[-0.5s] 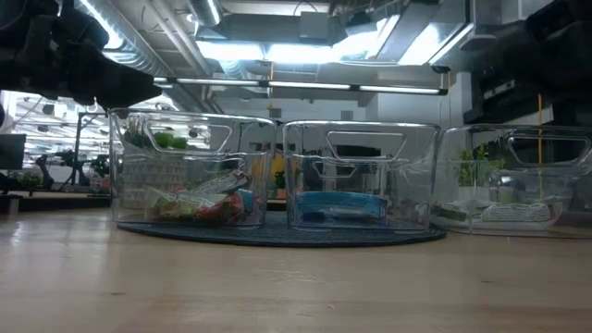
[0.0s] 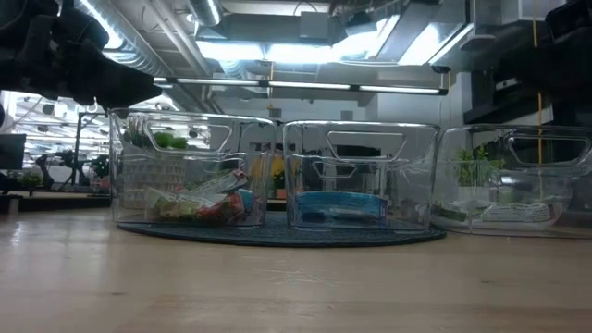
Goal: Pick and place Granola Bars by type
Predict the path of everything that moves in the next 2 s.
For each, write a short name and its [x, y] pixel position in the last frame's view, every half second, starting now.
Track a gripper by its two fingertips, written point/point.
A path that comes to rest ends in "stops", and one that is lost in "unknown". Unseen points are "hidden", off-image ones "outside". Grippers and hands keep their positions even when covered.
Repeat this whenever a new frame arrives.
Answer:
robot's right gripper: [514, 48]/[514, 48] [504, 58]/[498, 61] [513, 52]/[505, 56] [548, 37]/[537, 42] [535, 41]/[526, 45]

